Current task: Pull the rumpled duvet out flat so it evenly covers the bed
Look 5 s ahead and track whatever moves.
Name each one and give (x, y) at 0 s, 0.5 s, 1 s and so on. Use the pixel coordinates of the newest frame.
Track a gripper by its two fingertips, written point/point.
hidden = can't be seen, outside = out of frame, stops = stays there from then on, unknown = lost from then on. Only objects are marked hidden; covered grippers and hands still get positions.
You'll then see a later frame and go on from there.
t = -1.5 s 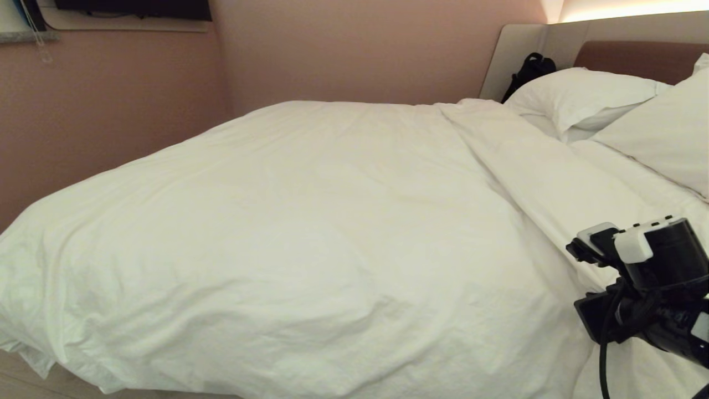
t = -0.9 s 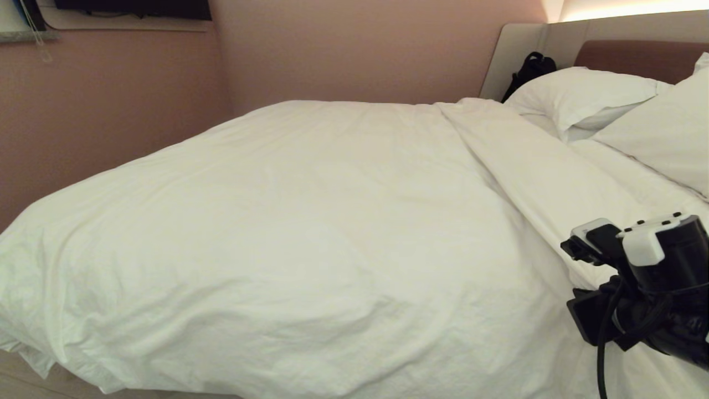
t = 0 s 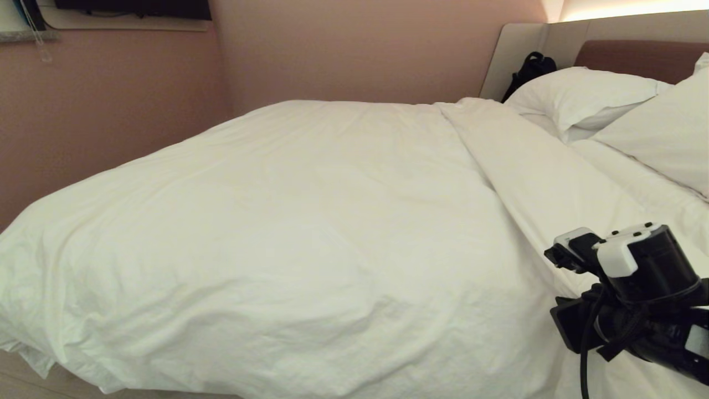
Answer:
right gripper: (555, 299)/(559, 296) (539, 308)/(543, 304) (523, 316)/(527, 313) (509, 320)/(514, 317) (535, 272)/(539, 268) (566, 230)/(569, 225) (612, 225)/(616, 219) (645, 233)/(648, 227) outside outside outside

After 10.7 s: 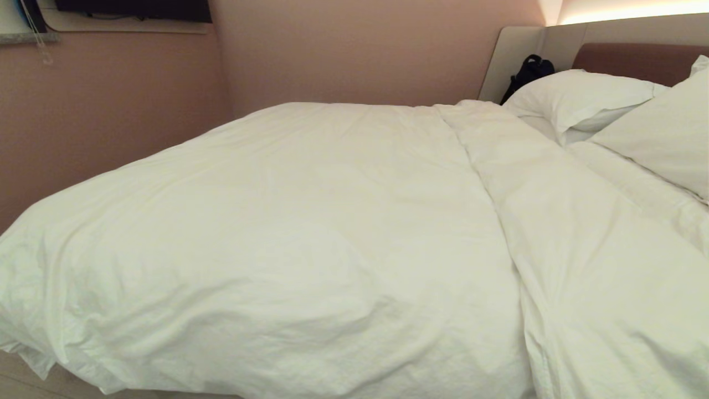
white duvet: (368, 257) (368, 257) (368, 257) (368, 257) (381, 256) (398, 255) (415, 254) (434, 252) (450, 251) (466, 250) (482, 248)

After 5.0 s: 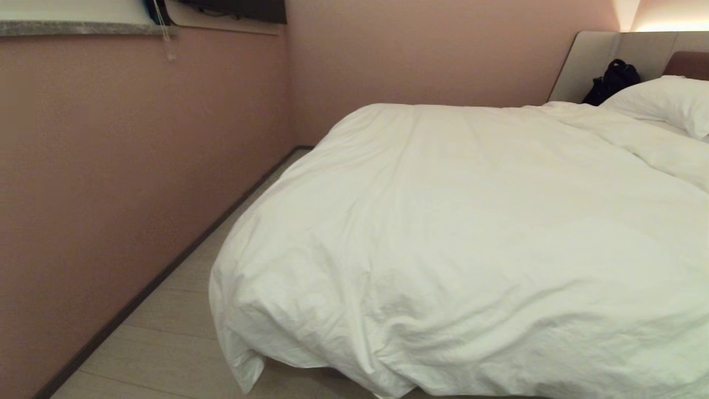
white duvet: (482, 248) (497, 247) (511, 246) (525, 244) (539, 242) (552, 240) (563, 239) (560, 234) (559, 221) (557, 208) (556, 203)

